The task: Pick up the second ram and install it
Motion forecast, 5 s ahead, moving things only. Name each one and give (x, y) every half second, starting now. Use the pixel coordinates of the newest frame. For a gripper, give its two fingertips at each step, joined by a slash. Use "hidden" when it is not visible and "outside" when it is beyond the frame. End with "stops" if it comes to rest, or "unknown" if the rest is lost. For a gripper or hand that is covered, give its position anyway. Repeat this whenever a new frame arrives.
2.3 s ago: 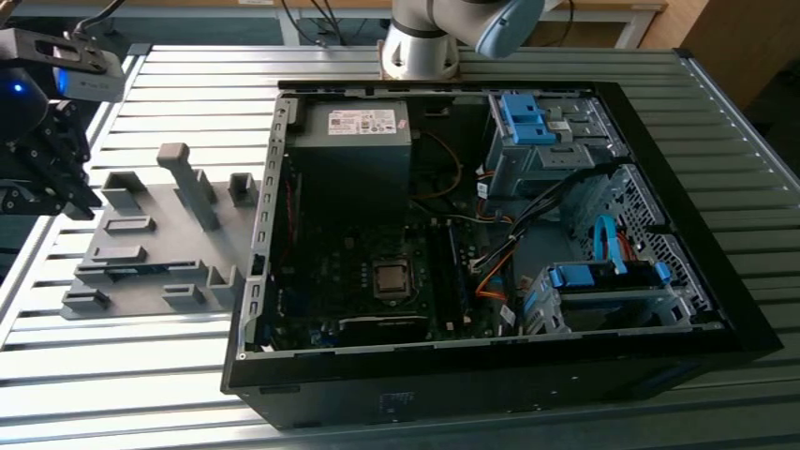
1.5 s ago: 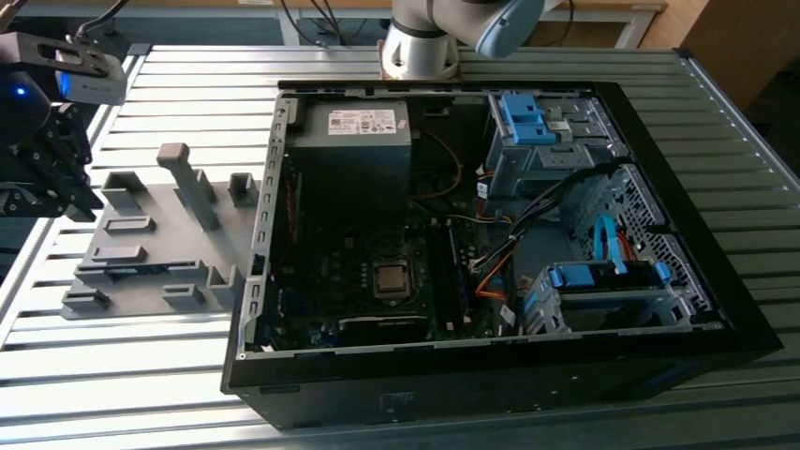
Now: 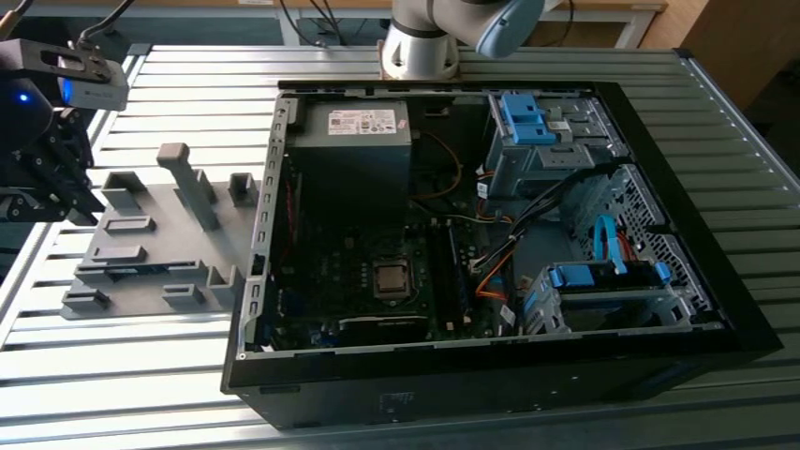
gripper: (96, 211)/(90, 223) (96, 211)/(90, 224) (97, 209)/(88, 226) (97, 209)/(88, 226) (97, 209)/(89, 227) (99, 211)/(91, 229) (102, 214)/(94, 232) (104, 217)/(96, 234) stops

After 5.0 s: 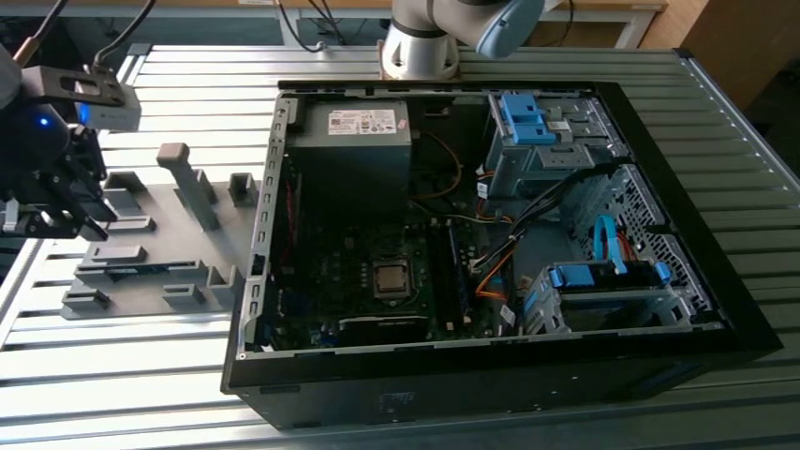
gripper: (107, 221)/(99, 238) (108, 221)/(100, 239) (109, 222)/(101, 239) (109, 223)/(102, 240) (110, 224)/(103, 241) (112, 226)/(104, 243) (115, 230)/(107, 247) (117, 234)/(111, 250) (120, 237)/(114, 254) (123, 240)/(116, 256) (125, 244)/(119, 260)

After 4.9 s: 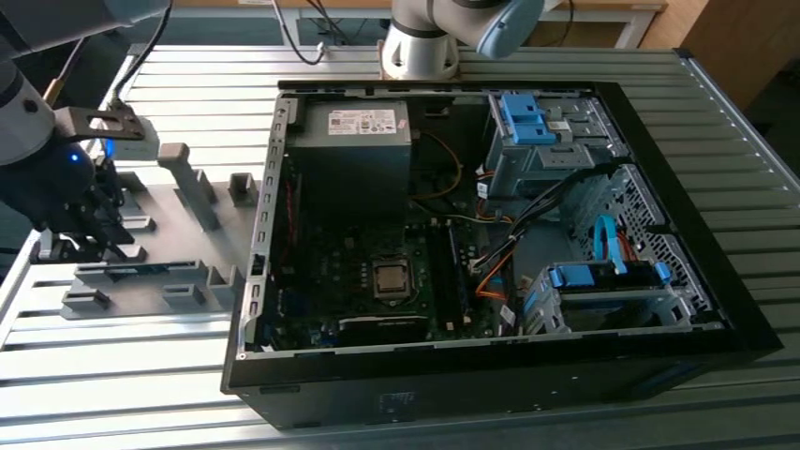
gripper: (124, 242)/(118, 259) (127, 247)/(121, 264) (130, 251)/(124, 268) (132, 255)/(127, 271) (135, 257)/(130, 273) (137, 260)/(132, 276) (137, 264)/(135, 274) stops

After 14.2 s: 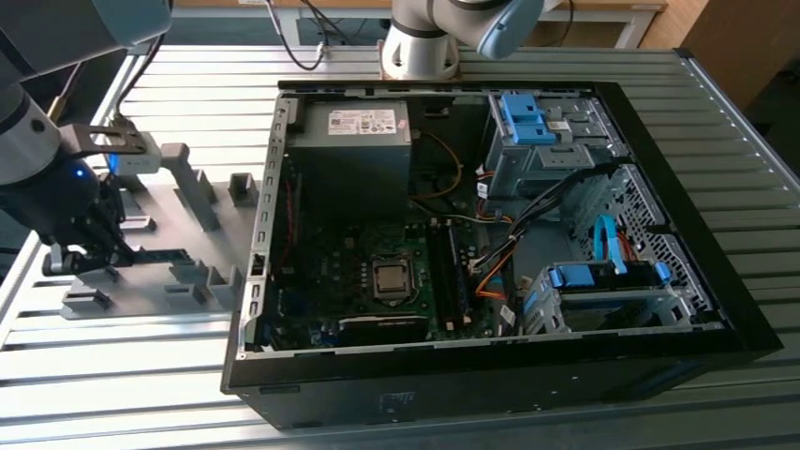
RAM stick: (129, 257) (128, 257) (128, 257) (128, 256) (127, 255) (126, 254) (126, 253) (125, 252) (121, 247) (116, 241) (110, 234)
gripper: (125, 259)/(125, 262) (125, 259)/(124, 262) (125, 258)/(124, 261) (124, 258)/(123, 261) (124, 257)/(123, 260) (123, 256)/(122, 259) (121, 255)/(120, 258) (120, 254)/(120, 257) (119, 252)/(118, 255) (114, 247)/(113, 250) (104, 237)/(103, 240)

